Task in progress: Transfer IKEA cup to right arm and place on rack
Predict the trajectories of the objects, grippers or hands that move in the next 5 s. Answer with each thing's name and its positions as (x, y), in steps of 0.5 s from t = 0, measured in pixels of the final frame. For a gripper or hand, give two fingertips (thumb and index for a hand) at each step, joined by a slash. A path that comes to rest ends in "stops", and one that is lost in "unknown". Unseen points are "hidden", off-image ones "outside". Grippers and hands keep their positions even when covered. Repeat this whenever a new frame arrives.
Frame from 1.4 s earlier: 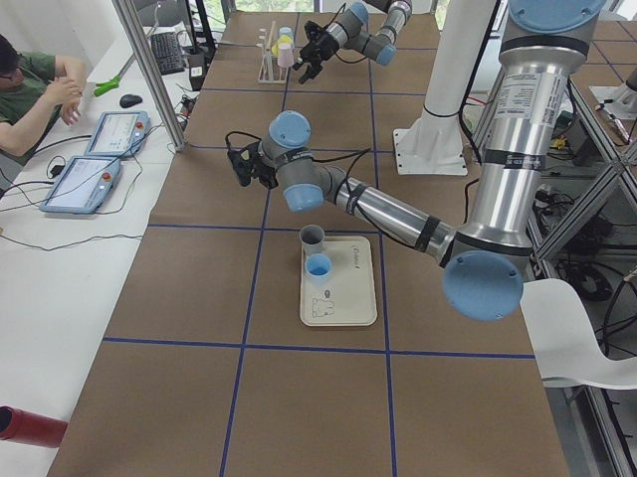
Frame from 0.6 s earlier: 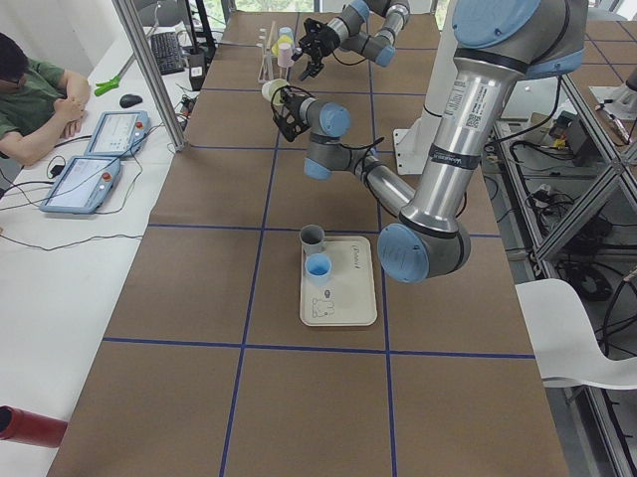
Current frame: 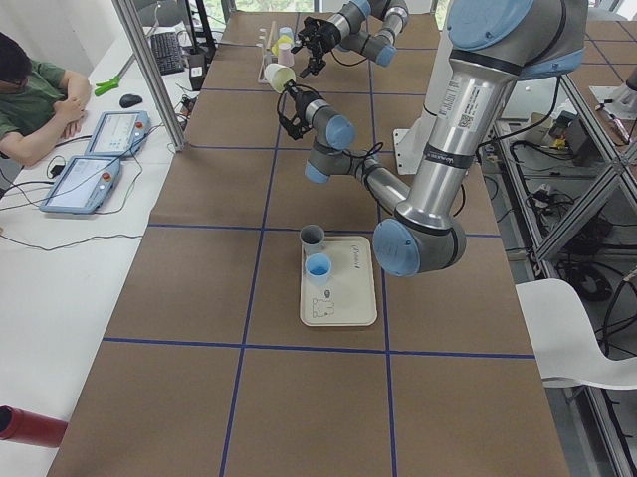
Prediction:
cream cup: (279, 77) (284, 75) (290, 74) (295, 73) (297, 72) (300, 71) (302, 71) (303, 71) (303, 69) (295, 66) (274, 61)
robot's left gripper: (287, 87)/(287, 86) (295, 82)/(295, 82) (300, 83)/(300, 83) (302, 82)/(302, 82) (307, 81)/(306, 80) (307, 79)/(307, 79) (309, 79)/(309, 78) (311, 79)/(310, 78) (314, 80)/(308, 72) (318, 87)/(307, 67) (314, 93)/(305, 72)
robot's right gripper: (294, 55)/(302, 77) (294, 56)/(302, 78) (294, 57)/(302, 79) (293, 60)/(302, 81) (293, 60)/(302, 81) (293, 60)/(302, 81) (293, 60)/(302, 81) (293, 61)/(302, 82) (293, 65)/(300, 80) (289, 60)/(295, 75) (269, 56)/(274, 69)

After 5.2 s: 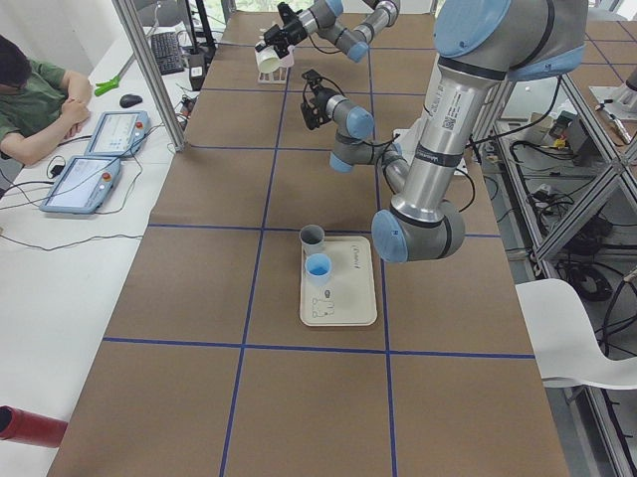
cream cup: (267, 59) (255, 43) (243, 28) (233, 15) (245, 16) (254, 17) (256, 20) (258, 22) (260, 27) (261, 33) (263, 38)
robot's left gripper: (311, 98)/(305, 75) (307, 106)/(304, 79) (297, 116)/(297, 91) (281, 133)/(282, 111) (274, 147)/(277, 125) stops
robot's right gripper: (259, 53)/(264, 63) (240, 43)/(246, 43) (229, 22)/(236, 17) (227, 17)/(233, 10) (242, 15)/(246, 7) (249, 19)/(252, 10) (251, 25)/(254, 16) (253, 26)/(256, 17) (254, 27)/(257, 18) (254, 28)/(258, 16) (252, 12)/(254, 1)

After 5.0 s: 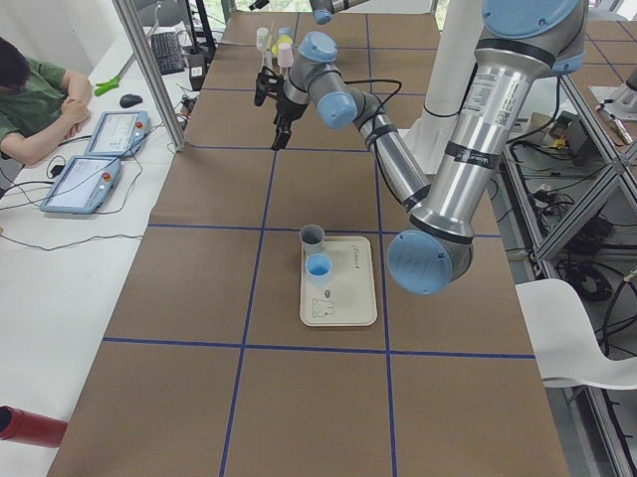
blue cup: (317, 268) (317, 268) (317, 268) (317, 268) (317, 268) (317, 268) (317, 268) (317, 268) (317, 268) (317, 268) (298, 237)
hand on the left: (79, 101)/(89, 110) (79, 101)/(89, 110) (79, 101)/(89, 110) (79, 101)/(89, 110) (79, 101)/(89, 110) (56, 93)/(65, 97) (32, 84)/(40, 84) (10, 76)/(17, 72) (8, 76)/(15, 77) (5, 77)/(12, 81) (5, 81)/(12, 86)
robot's left gripper: (274, 150)/(276, 127) (266, 169)/(271, 146) (272, 210)/(280, 188) (284, 245)/(290, 220) (291, 276)/(296, 249) (300, 288)/(301, 260) (311, 291)/(311, 264) (315, 291)/(316, 265) (320, 289)/(321, 271) (320, 277)/(320, 276) (300, 260)/(300, 260)
robot's right gripper: (252, 10)/outside outside (257, 5)/(261, 4) (268, 27)/(273, 32) (276, 40)/(282, 50) (280, 45)/(286, 56) stops

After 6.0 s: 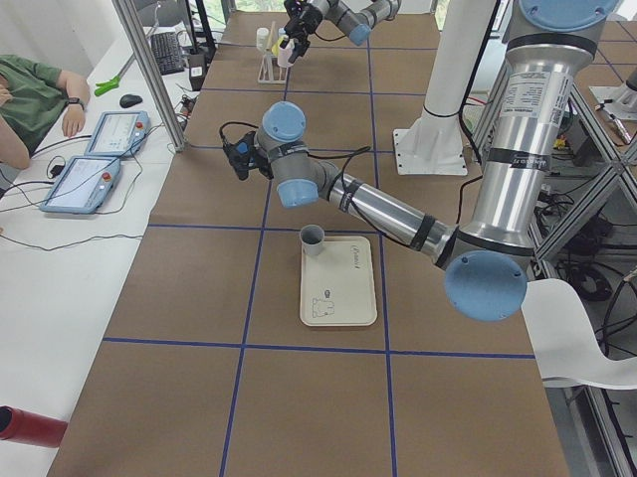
blue cup: (245, 151) (257, 123) (268, 101) (276, 92) (283, 83) (284, 81) (285, 80) (286, 79) (288, 78) (286, 74) (274, 65)
hand on the left: (5, 89)/(12, 96) (4, 84)/(10, 89) (3, 80)/(8, 84) outside outside outside outside outside outside (6, 66)/(10, 58) (5, 70)/(9, 64)
hand on the right: (63, 130)/(68, 137) (63, 130)/(68, 137) (63, 130)/(68, 137) (63, 130)/(68, 137) (63, 130)/(68, 137) (63, 130)/(68, 137) (63, 130)/(68, 137) (63, 130)/(68, 137) (63, 130)/(68, 137) (66, 127)/(72, 134) (77, 132)/(84, 140)
robot's left gripper: (256, 165)/(256, 164) (263, 134)/(263, 133) (278, 107)/(278, 107) (290, 94)/(290, 93) (293, 91)/(292, 90) (293, 88)/(293, 87) (293, 87)/(293, 87) (295, 84)/(294, 84) (296, 83)/(296, 83) (299, 90)/(292, 82) (304, 96)/(290, 80)
robot's right gripper: (284, 50)/(291, 63) (288, 61)/(296, 77) (284, 61)/(293, 80) (277, 65)/(287, 85) (277, 63)/(287, 84) (278, 64)/(288, 85) (278, 65)/(288, 86) (278, 66)/(289, 86) (278, 70)/(288, 89) (278, 71)/(286, 86) (268, 59)/(275, 75)

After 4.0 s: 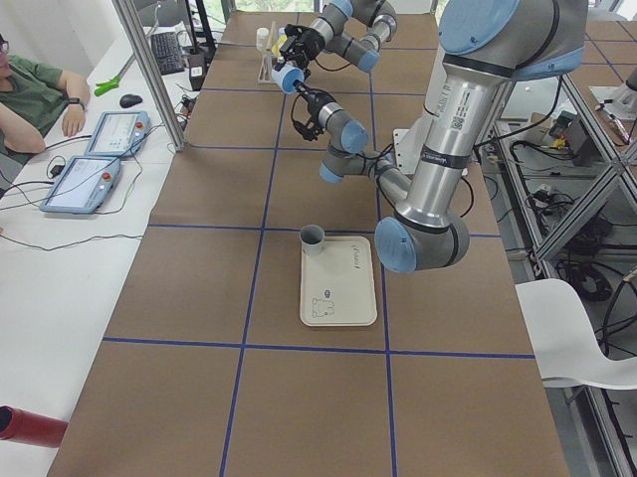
blue cup: (288, 78) (286, 74) (273, 65) (259, 54) (247, 41) (239, 25) (239, 22) (241, 23) (245, 24) (251, 25) (255, 29)
hand on the left: outside (6, 66)/(10, 58) (5, 71)/(9, 65) (4, 77)/(8, 73) (4, 80)/(8, 76) (6, 80)/(8, 74) (5, 79)/(7, 71) stops
hand on the right: (63, 130)/(68, 137) (66, 127)/(72, 134) (78, 132)/(85, 140) (91, 139)/(99, 148) (92, 140)/(100, 149) (82, 135)/(90, 143) (76, 131)/(83, 138) (71, 126)/(77, 132) stops
robot's left gripper: (296, 83)/(296, 83) (300, 91)/(292, 82) (304, 96)/(290, 80) (299, 103)/(288, 82) (299, 116)/(293, 89) (297, 135)/(292, 108) (287, 155)/(284, 129) stops
robot's right gripper: (278, 70)/(288, 89) (278, 70)/(285, 85) (267, 59)/(274, 74) (252, 50)/(257, 61) (240, 44)/(244, 46) (232, 28)/(238, 24) (236, 22)/(241, 14) (235, 27)/(239, 19) (242, 28)/(245, 20) (249, 31)/(252, 23) (251, 36)/(254, 28)

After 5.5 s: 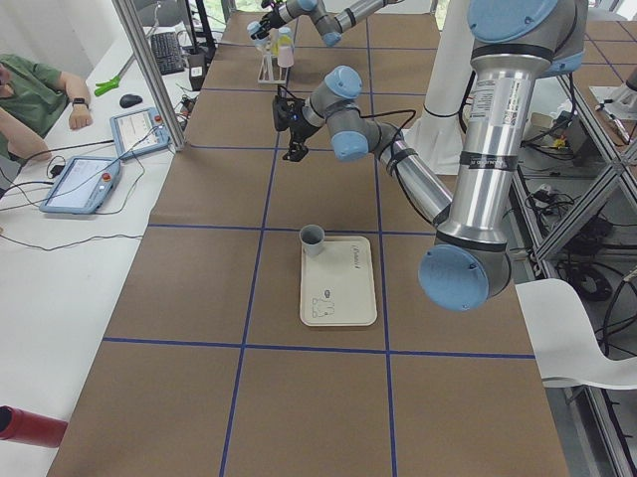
robot's left gripper: (285, 159)/(282, 132) (285, 157)/(282, 130) (286, 156)/(283, 129) (286, 156)/(283, 129) (284, 163)/(281, 136) (284, 200)/(285, 175) (297, 228)/(295, 204) (297, 244)/(291, 219) (312, 255)/(306, 232) (317, 258)/(311, 235) (319, 257)/(315, 240)
robot's right gripper: (254, 39)/(257, 30) (256, 40)/(259, 31) (256, 40)/(260, 28) (254, 33)/(257, 21) (251, 19)/(254, 11) (257, 8)/(261, 10) (266, 13)/(271, 23) (270, 23)/(277, 36) stops

